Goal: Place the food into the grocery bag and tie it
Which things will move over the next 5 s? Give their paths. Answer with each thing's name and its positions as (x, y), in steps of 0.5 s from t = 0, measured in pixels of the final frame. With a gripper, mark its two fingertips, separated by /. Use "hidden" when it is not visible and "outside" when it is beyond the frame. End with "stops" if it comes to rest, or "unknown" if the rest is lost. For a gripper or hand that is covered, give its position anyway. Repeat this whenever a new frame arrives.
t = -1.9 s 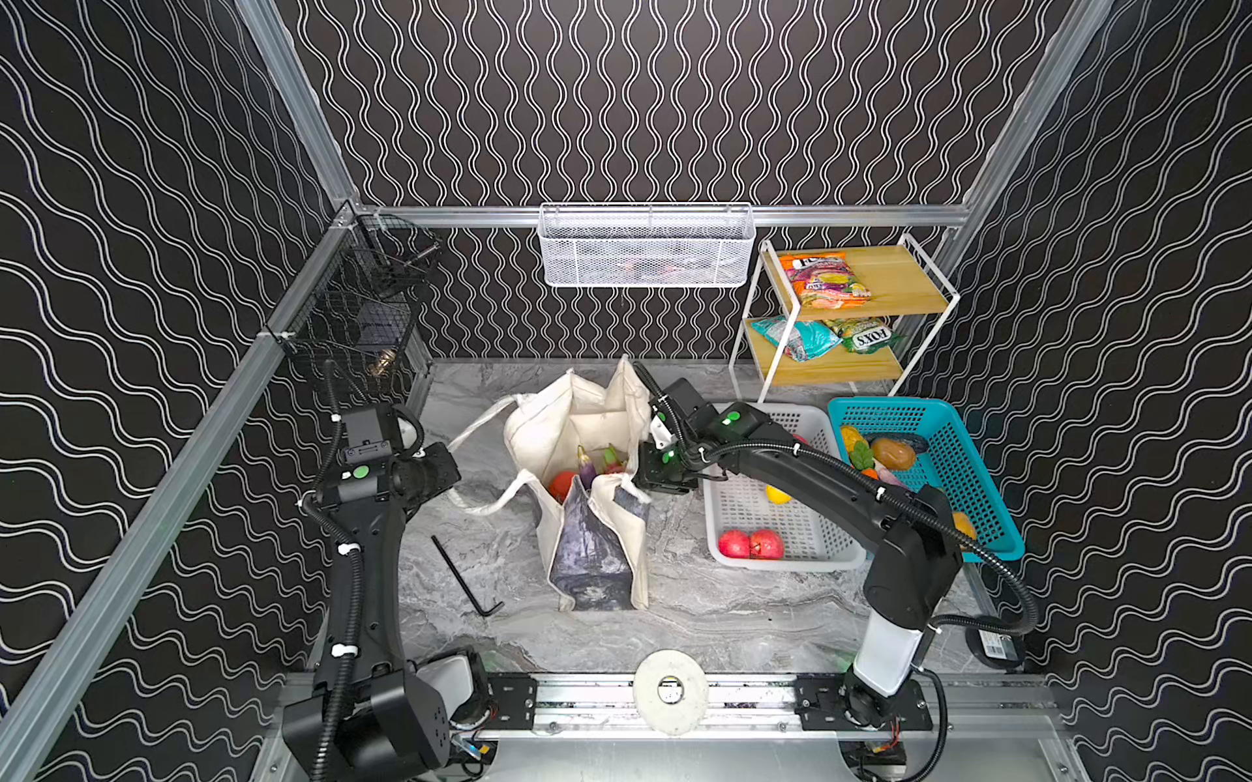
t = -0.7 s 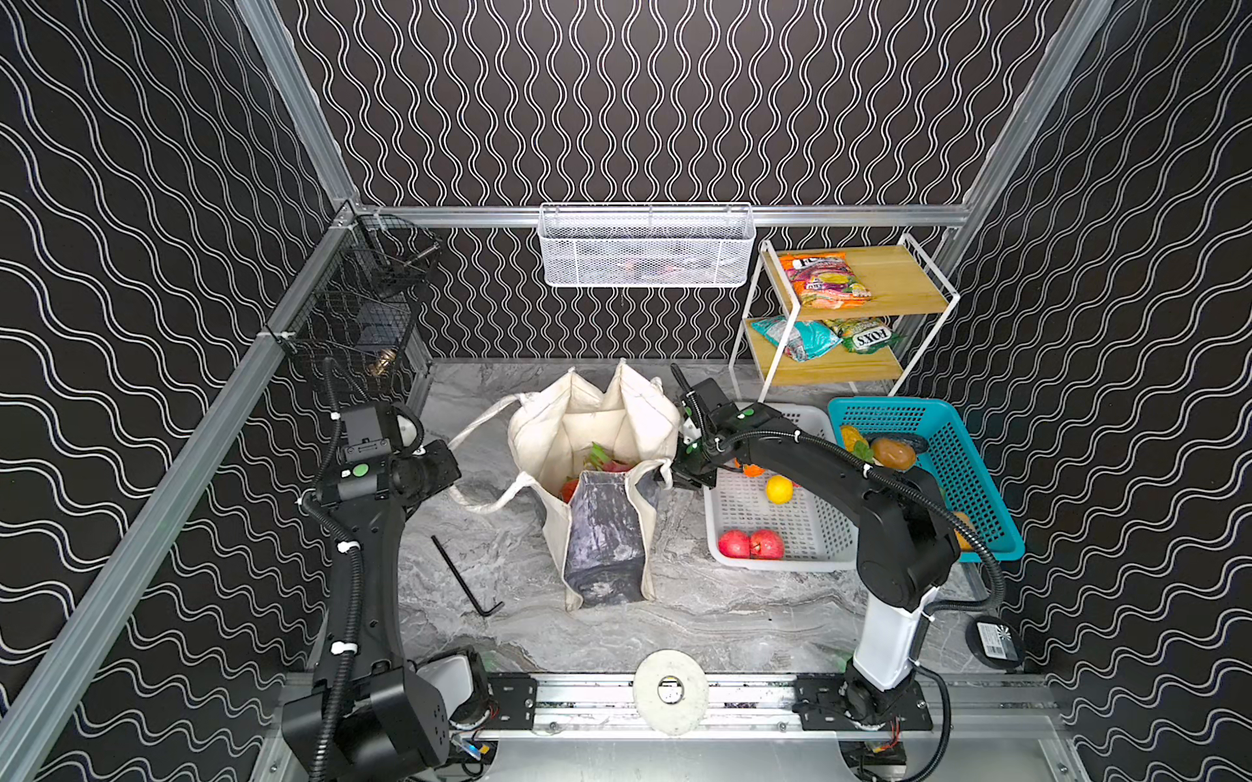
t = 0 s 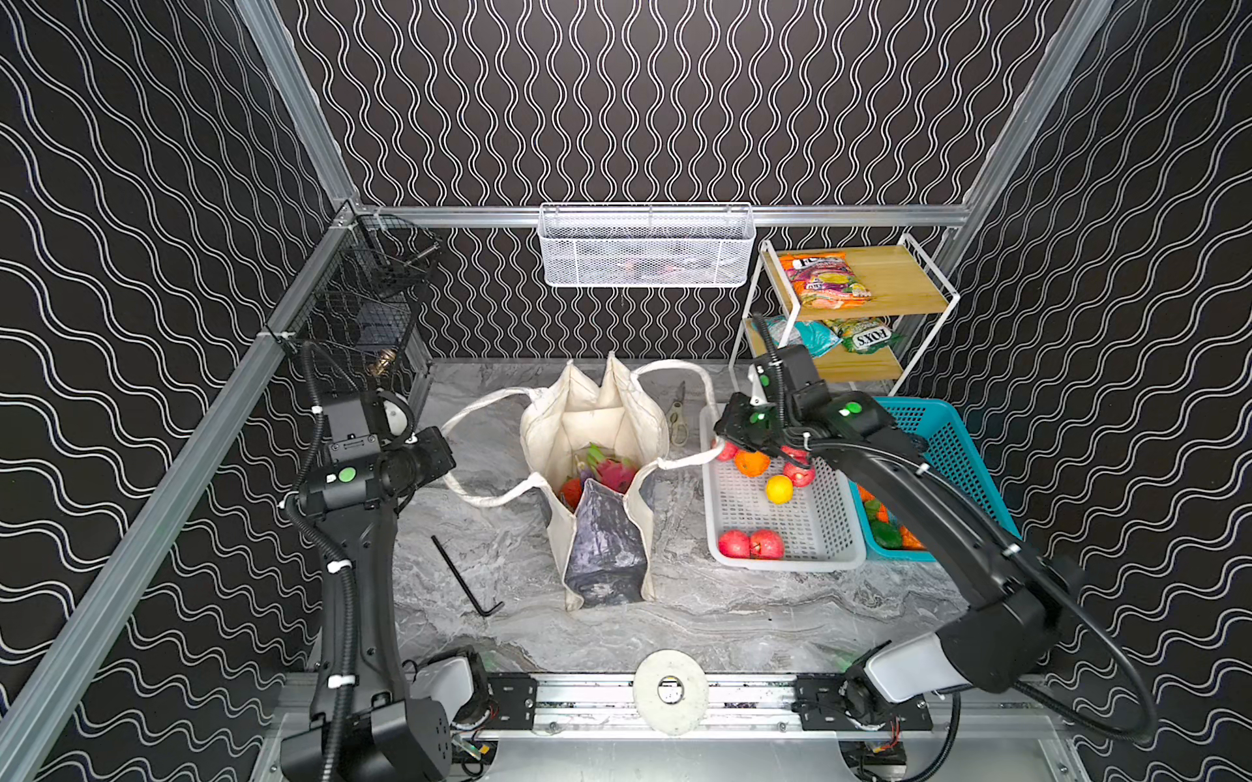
cream canvas tote bag: (597, 477) (604, 482) (604, 486) (604, 487) (606, 487) (610, 484) (614, 483) (617, 483) stops
robot's left gripper: (439, 450)/(442, 449) (479, 416)/(482, 415) (525, 414)/(527, 413) (525, 411)/(527, 410) (525, 412)/(528, 411) (525, 412)/(527, 412) (524, 413)/(526, 412) (523, 413)/(526, 412) (526, 393)/(528, 392) (584, 343)/(587, 342) (632, 341)/(635, 341)
robot's right gripper: (715, 427)/(717, 428) (705, 401)/(707, 401) (653, 424)/(654, 425) (632, 412)/(642, 414) (627, 388)/(639, 388) (655, 374)/(665, 376) (662, 369)/(674, 373) (684, 350)/(690, 354) (687, 354)/(687, 354) (636, 384)/(637, 384) (622, 395)/(622, 395)

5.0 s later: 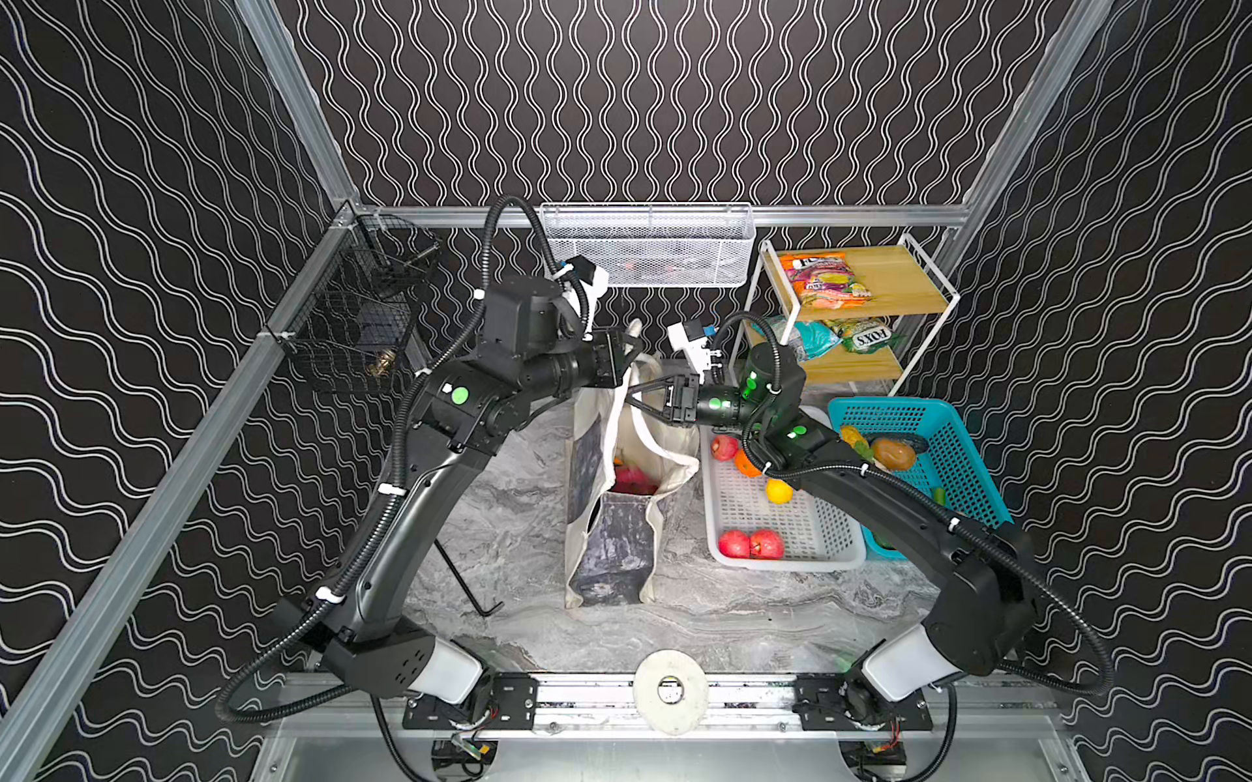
robot's left gripper: (632, 341)/(635, 341) (624, 331)/(627, 331) (634, 344)/(637, 344) (653, 361)/(655, 361) (632, 395)/(662, 398) (619, 396)/(664, 404) (590, 389)/(636, 396) (559, 353)/(590, 346) (609, 360)/(628, 356) (624, 359)/(639, 356) (638, 356)/(641, 355)
robot's right gripper: (622, 395)/(622, 395) (608, 413)/(608, 413) (614, 377)/(614, 377) (614, 349)/(614, 350) (626, 335)/(626, 335) stops

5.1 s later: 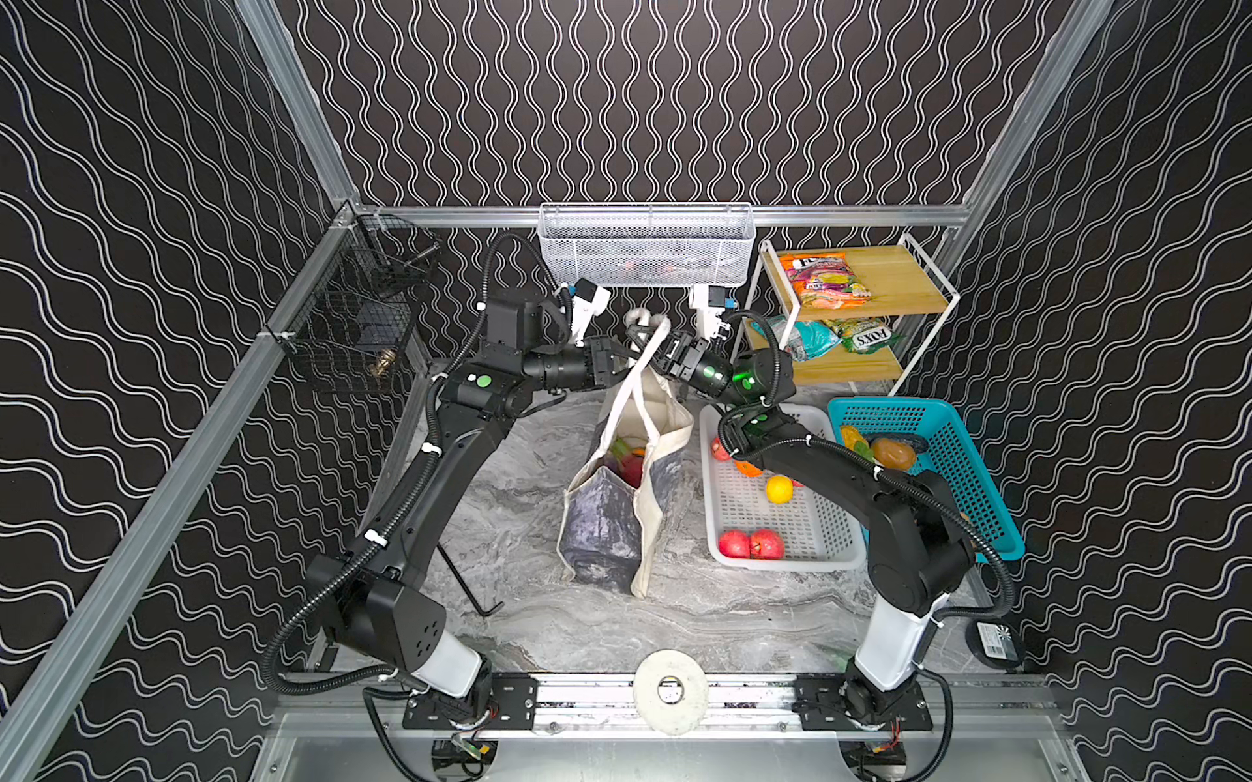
cream canvas tote bag: (626, 477) (626, 477) (626, 477) (622, 475) (626, 474) (625, 478) (620, 483) (614, 486) (614, 491) (624, 499) (630, 502)
robot's left gripper: (639, 356)/(640, 356) (635, 359)/(637, 358) (654, 360)/(655, 359) (665, 353)/(666, 353) (669, 352)/(670, 352) (670, 357)/(671, 356) (670, 361)/(671, 360) (666, 373)/(667, 372) (664, 379)/(664, 379) stops
robot's right gripper: (629, 331)/(629, 331) (642, 350)/(642, 350) (650, 344)/(659, 342) (670, 372)/(691, 367) (675, 379)/(696, 373) (663, 408)/(669, 398) (644, 416)/(644, 403) (638, 436)/(634, 423) (641, 430)/(630, 415) (643, 418)/(633, 401) (641, 415)/(633, 398)

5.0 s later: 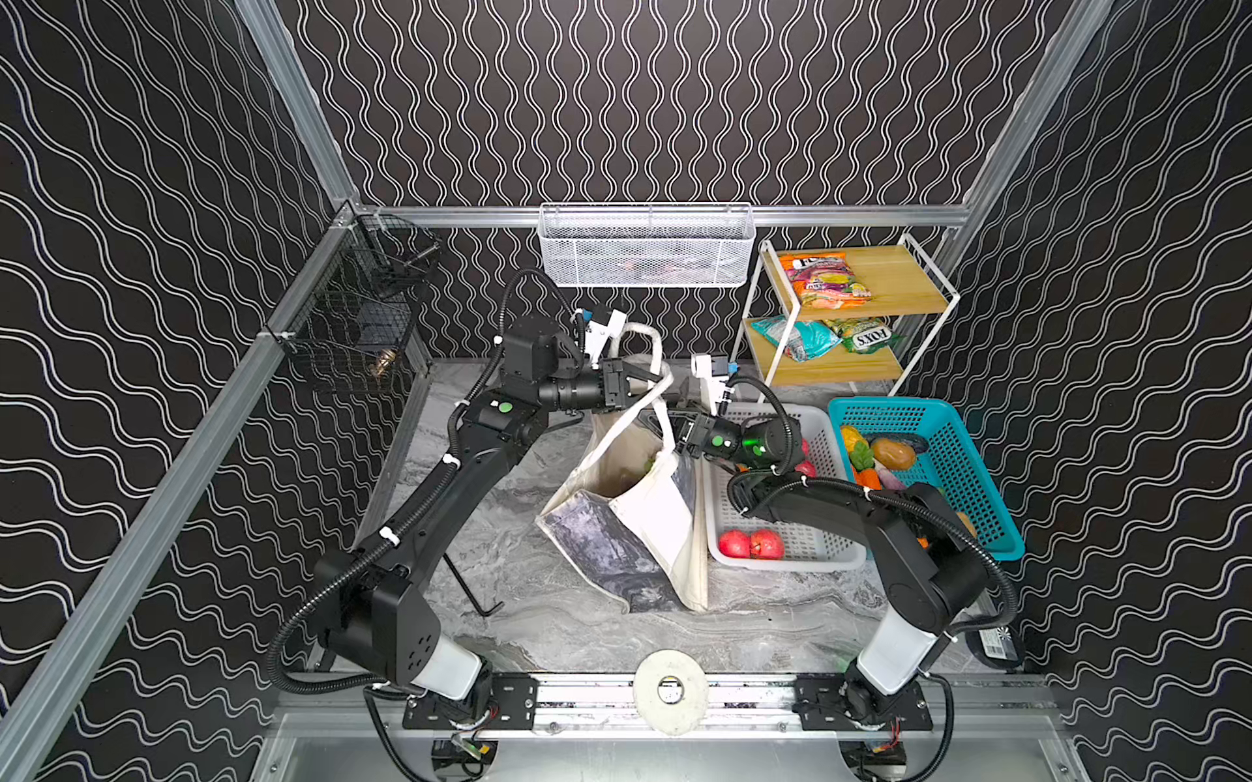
cream canvas tote bag: (630, 502) (626, 500) (628, 500) (634, 502) (639, 504) (644, 504) stops
robot's left gripper: (659, 380)/(660, 380) (656, 379)/(657, 378) (649, 381)/(650, 381) (644, 381)/(646, 380) (638, 394)/(639, 393) (630, 405)/(631, 405) (619, 417)/(620, 417) (603, 441)/(604, 441) (617, 448)/(619, 448) stops
robot's right gripper: (641, 415)/(633, 398) (637, 404)/(628, 389) (631, 402)/(627, 394) (630, 409)/(630, 407) (640, 428)/(640, 427) (655, 433)/(655, 432) (677, 428)/(678, 427) (708, 427)/(709, 426) (700, 429)/(705, 424) (691, 440)/(710, 416) (678, 446)/(687, 422)

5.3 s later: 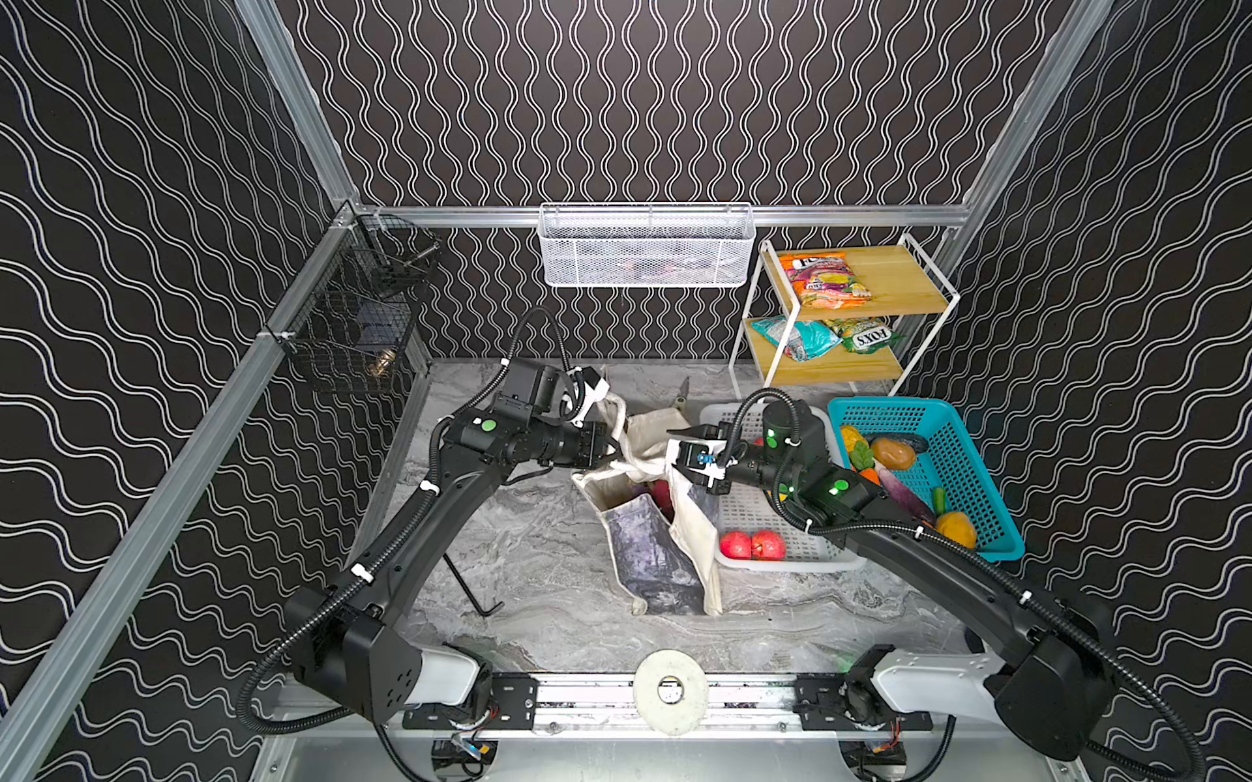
cream canvas tote bag: (651, 508) (650, 508) (630, 491) (626, 493) (627, 495) (634, 494) (636, 485) (638, 487) (641, 488) (642, 489) (635, 478)
robot's left gripper: (618, 448)/(619, 448) (615, 446)/(617, 447) (566, 399)/(568, 399) (554, 414)/(556, 414) (544, 448)/(546, 447) (520, 432)/(522, 432) (521, 436)/(523, 436) (540, 431)/(542, 430) (544, 415)/(565, 409) (541, 436)/(564, 433) (515, 415)/(517, 415)
robot's right gripper: (663, 457)/(668, 433) (653, 455)/(654, 452) (651, 408)/(653, 405) (672, 417)/(673, 415) (716, 445)/(717, 444) (734, 436)/(736, 435) stops

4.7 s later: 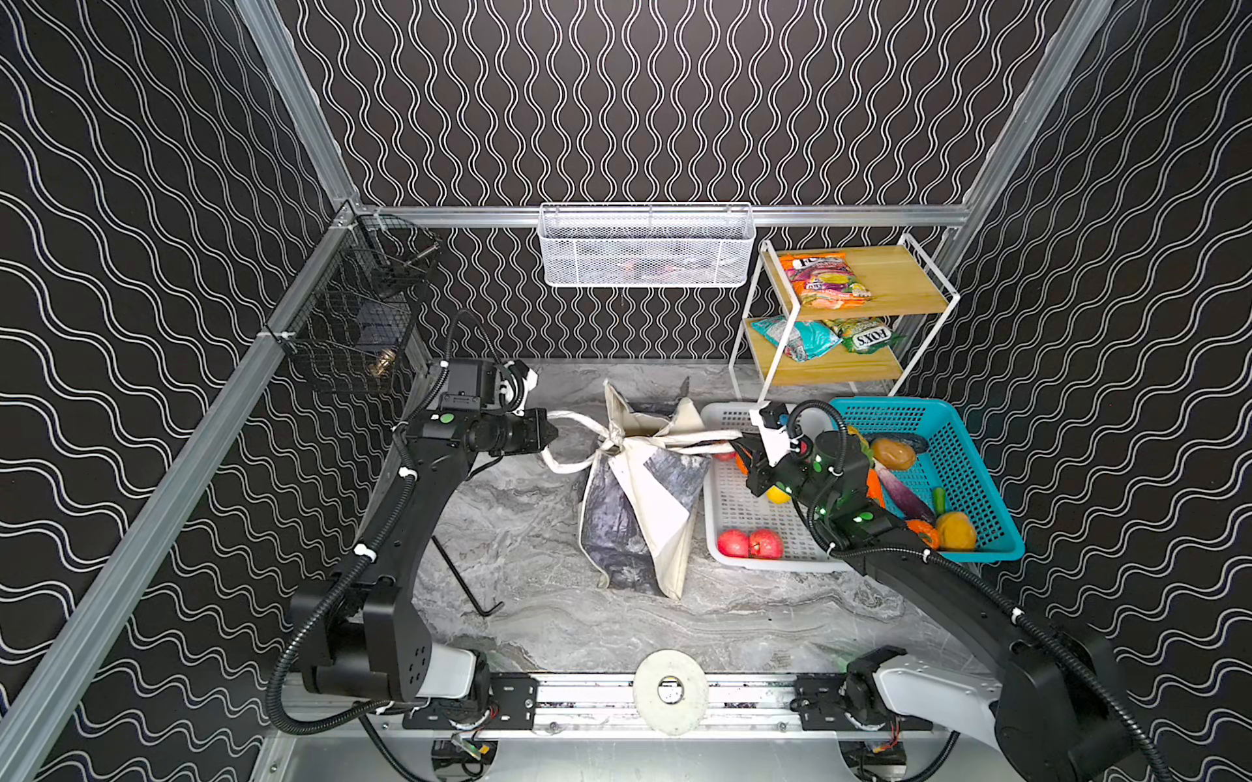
robot's left gripper: (551, 430)/(552, 429) (497, 421)/(499, 420) (491, 436)/(493, 435) (524, 421)/(526, 420) (523, 421)/(547, 416) (462, 414)/(511, 404) (406, 458)/(460, 435) (407, 491)/(456, 465) (425, 503)/(471, 483) (450, 479)/(498, 468) (470, 470)/(516, 467)
robot's right gripper: (730, 437)/(732, 435) (736, 431)/(738, 430) (736, 438)/(738, 437) (736, 438)/(737, 437) (731, 447)/(756, 428) (751, 432)/(791, 411) (801, 430)/(849, 428) (833, 458)/(882, 472) (832, 460)/(882, 473) (825, 455)/(875, 463) (824, 450)/(874, 458)

